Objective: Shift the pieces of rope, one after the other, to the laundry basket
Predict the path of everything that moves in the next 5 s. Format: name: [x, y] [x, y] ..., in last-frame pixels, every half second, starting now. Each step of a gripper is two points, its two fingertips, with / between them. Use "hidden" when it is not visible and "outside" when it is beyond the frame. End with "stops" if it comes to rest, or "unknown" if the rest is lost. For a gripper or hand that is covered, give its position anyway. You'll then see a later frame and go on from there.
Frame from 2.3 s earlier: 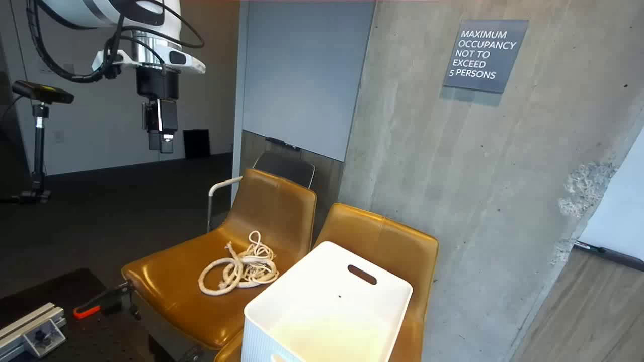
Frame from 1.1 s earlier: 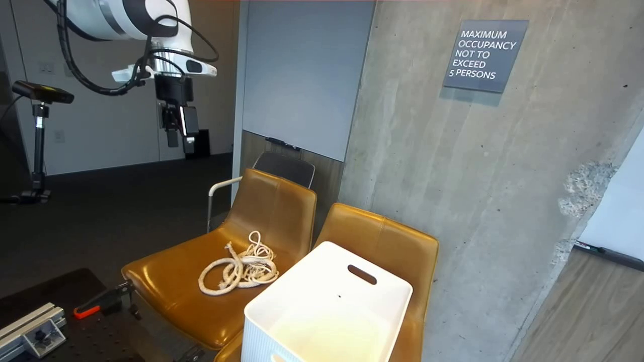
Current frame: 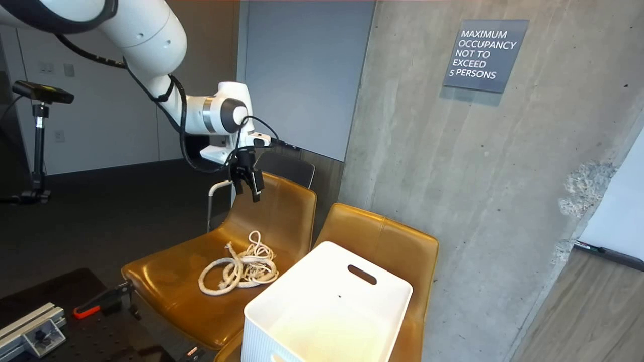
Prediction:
long thin white rope: [258, 259] [258, 261] [258, 262] [259, 264] [258, 265] [257, 265] [255, 252] [256, 231] [266, 212] [287, 202] [308, 215]
short thin white rope: [258, 266] [258, 267] [258, 268] [258, 268] [257, 269] [256, 267] [256, 245] [267, 203] [293, 152] [333, 122] [364, 153]
gripper: [257, 200]/[242, 193] [270, 233]/[256, 225] [261, 265]/[248, 255] [254, 280]/[241, 269] [251, 282]/[241, 274] [248, 277]/[245, 275] [252, 236]/[252, 236] [262, 177]/[262, 176] [291, 121]/[290, 121] [331, 71]/[330, 71] [374, 94]/[373, 94]

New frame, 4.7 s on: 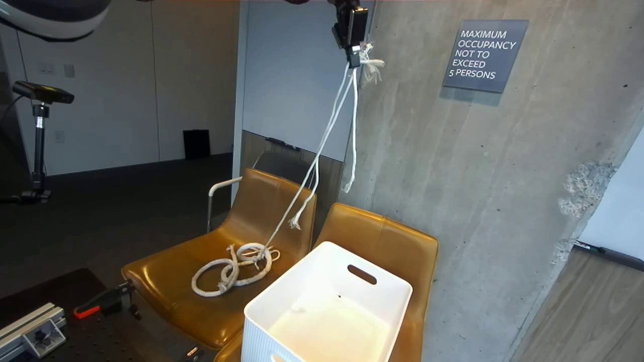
long thin white rope: [301, 199] [315, 229] [313, 241] [310, 250] [307, 260] [303, 285] stops
short thin white rope: [356, 117] [370, 185] [366, 210] [360, 231] [354, 253] [342, 308] [344, 315] stops
gripper: [356, 67]/[355, 67] [377, 137]/[376, 137] [368, 212]/[368, 212] [359, 218]/[358, 217] [355, 213]/[355, 213] [355, 214]/[349, 208] [327, 200]/[315, 191] [292, 202]/[278, 194] [279, 228]/[264, 219] [262, 252]/[247, 241] [247, 247]/[230, 237]

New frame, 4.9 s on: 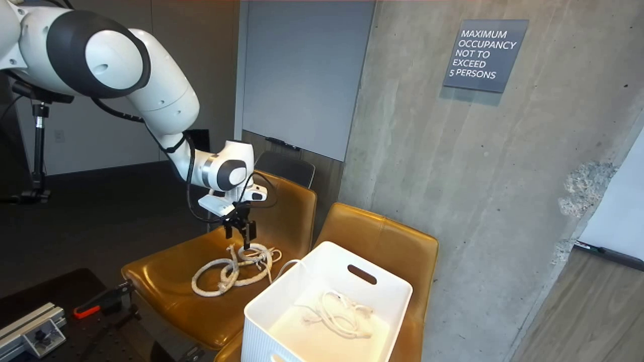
thick white rope: [248, 262] [248, 262] [248, 262] [248, 262] [254, 253] [266, 239] [303, 199] [336, 176] [350, 216] [356, 268] [347, 332]
knotted white rope loop: [216, 275] [216, 275] [216, 275] [216, 274] [219, 274] [222, 273] [227, 271] stops
gripper: [248, 248]/[232, 238] [248, 242]/[232, 233] [252, 254]/[237, 245] [253, 249]/[245, 244] [257, 242]/[255, 240] [270, 212]/[268, 211] [305, 168]/[304, 168] [349, 113]/[347, 113] [380, 142]/[378, 142] [368, 214]/[365, 211] [325, 199]/[315, 190]

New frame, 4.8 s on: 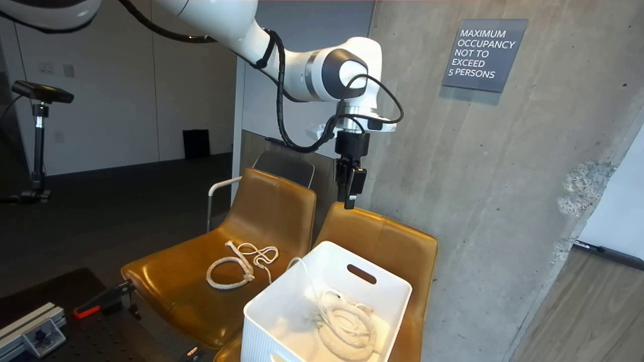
knotted white rope loop: [231, 269] [231, 269] [231, 269] [231, 269] [231, 269] [232, 269] [232, 269] [234, 269] [238, 262] [252, 229] [281, 194]
gripper: [350, 209]/[343, 202] [281, 199]/[267, 189] [238, 218]/[222, 209] [249, 230]/[231, 225] [262, 251]/[244, 247] [261, 280]/[244, 275] [261, 281]/[248, 278] [256, 280]/[253, 279] [260, 270]/[258, 269] [263, 219]/[261, 219] [292, 182]/[290, 182]

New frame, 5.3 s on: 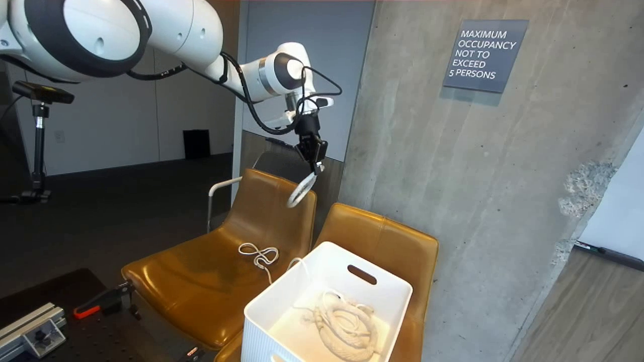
knotted white rope loop: [305, 185] [318, 222] [323, 265] [328, 306] [330, 326] [331, 331] stops
gripper: [319, 174]/[317, 174] [344, 205]/[342, 205] [352, 254]/[350, 253] [350, 245]/[344, 241] [321, 227]/[308, 220] [271, 215]/[256, 208] [256, 222]/[241, 216] [267, 232]/[251, 227] [273, 246]/[257, 241] [276, 256]/[261, 251] [275, 264]/[261, 259]

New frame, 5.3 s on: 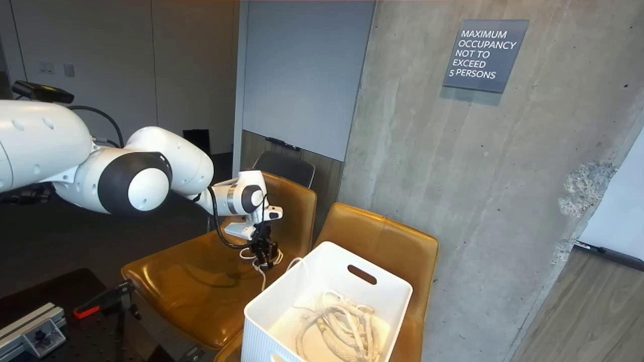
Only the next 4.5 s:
gripper: [272, 266]/[264, 263] [269, 265]/[269, 265] [272, 254]/[272, 254] [273, 257]/[265, 255] [275, 260]/[260, 255] [277, 268]/[262, 262] [275, 273]/[260, 266] [273, 276]/[261, 271] [273, 276]/[271, 275] [280, 244]/[278, 244]

